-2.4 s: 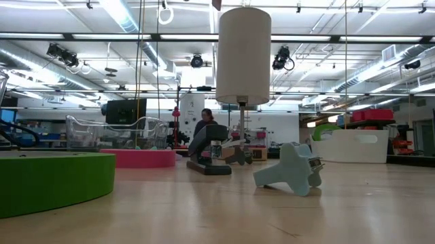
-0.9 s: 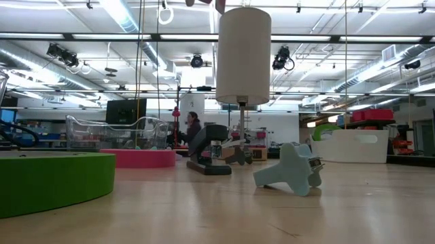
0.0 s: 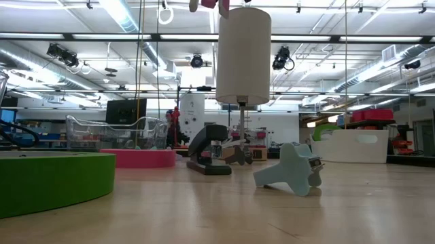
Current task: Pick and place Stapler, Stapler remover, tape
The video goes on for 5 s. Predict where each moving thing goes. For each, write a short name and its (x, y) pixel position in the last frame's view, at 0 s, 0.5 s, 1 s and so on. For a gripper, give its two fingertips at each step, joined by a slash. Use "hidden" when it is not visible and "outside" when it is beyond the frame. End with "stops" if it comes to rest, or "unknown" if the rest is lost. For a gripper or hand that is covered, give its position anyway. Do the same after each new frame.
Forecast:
pink stapler: (211, 3) (212, 2) (210, 3) (198, 6) (187, 9) (173, 24) (157, 49) (140, 65) (135, 78) (132, 93) (128, 111)
robot's left gripper: outside outside outside outside outside (192, 5)/outside (175, 37)/(180, 32) (155, 57)/(161, 54) (152, 65)/(155, 66) (154, 100)/(153, 102) (147, 119)/(144, 121)
robot's right gripper: outside outside outside outside outside outside/(244, 5) outside outside outside stops

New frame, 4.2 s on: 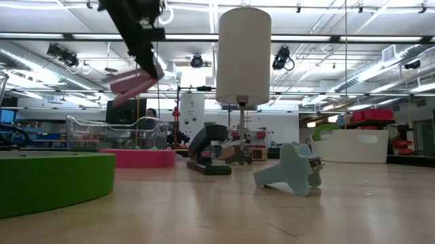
pink stapler: (134, 83) (130, 101) (127, 119) (128, 122) (130, 133) (132, 141) stops
robot's left gripper: (154, 77)/(155, 79) (151, 109)/(149, 112) (147, 120)/(144, 123) (151, 121)/(146, 123) (151, 121)/(147, 123) (151, 120)/(146, 123) (158, 97)/(153, 101) (180, 71)/(170, 73) (206, 34)/(194, 34) stops
robot's right gripper: outside outside outside outside outside outside outside outside outside outside outside/(289, 6)

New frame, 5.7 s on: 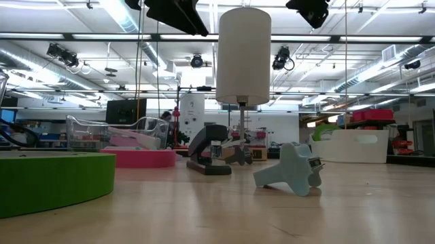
black stapler: (209, 150) (209, 150) (209, 150) (209, 150) (209, 150) (209, 150) (209, 150) (212, 139) (217, 113) (217, 82) (186, 87)
robot's left gripper: (206, 34)/(195, 34) (205, 35)/(195, 33) (204, 32)/(185, 28) (214, 56)/(190, 53) (224, 91)/(194, 92) (225, 115)/(185, 119) (219, 157)/(179, 164) (208, 160)/(190, 163) (211, 153)/(196, 156) (219, 95)/(206, 94) (188, 98)/(176, 95)
robot's right gripper: outside/(288, 7) (286, 21)/(280, 39) (285, 31)/(279, 48) outside/(287, 21) outside outside outside outside outside outside outside

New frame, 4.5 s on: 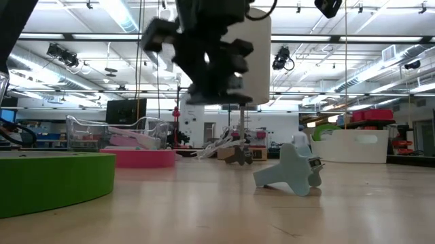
black stapler: (217, 82) (186, 87) (173, 68) (158, 70) (144, 78) (136, 100) (132, 114) (129, 129) (126, 145) stops
robot's left gripper: (219, 95)/(206, 94) (188, 98)/(176, 95) (174, 77)/(166, 75) (160, 63)/(155, 62) (144, 84)/(140, 83) (138, 105)/(134, 104) (132, 119)/(128, 119) (135, 120)/(130, 119) (135, 115)/(130, 114) (146, 86)/(141, 83) (148, 62)/(136, 55)

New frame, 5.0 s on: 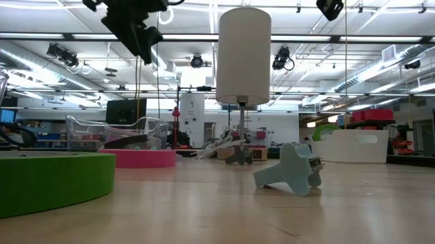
pink tape roll: (137, 159) (137, 159) (137, 159) (137, 159) (137, 159) (137, 159) (135, 159) (153, 132) (171, 106) (185, 85) hidden
robot's left gripper: (148, 62)/(136, 55) (148, 43)/(130, 31) (137, 85)/(117, 75) (119, 120)/(98, 114) (117, 147)/(95, 148) (116, 157)/(93, 158) (116, 157)/(96, 159) (110, 158)/(99, 158) (128, 131)/(119, 130) (183, 65)/(175, 64) outside

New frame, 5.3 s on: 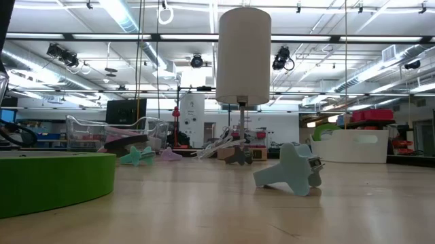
robot's right gripper: outside outside outside outside outside outside outside outside outside (290, 5)/(292, 8) (292, 16)/(294, 18)

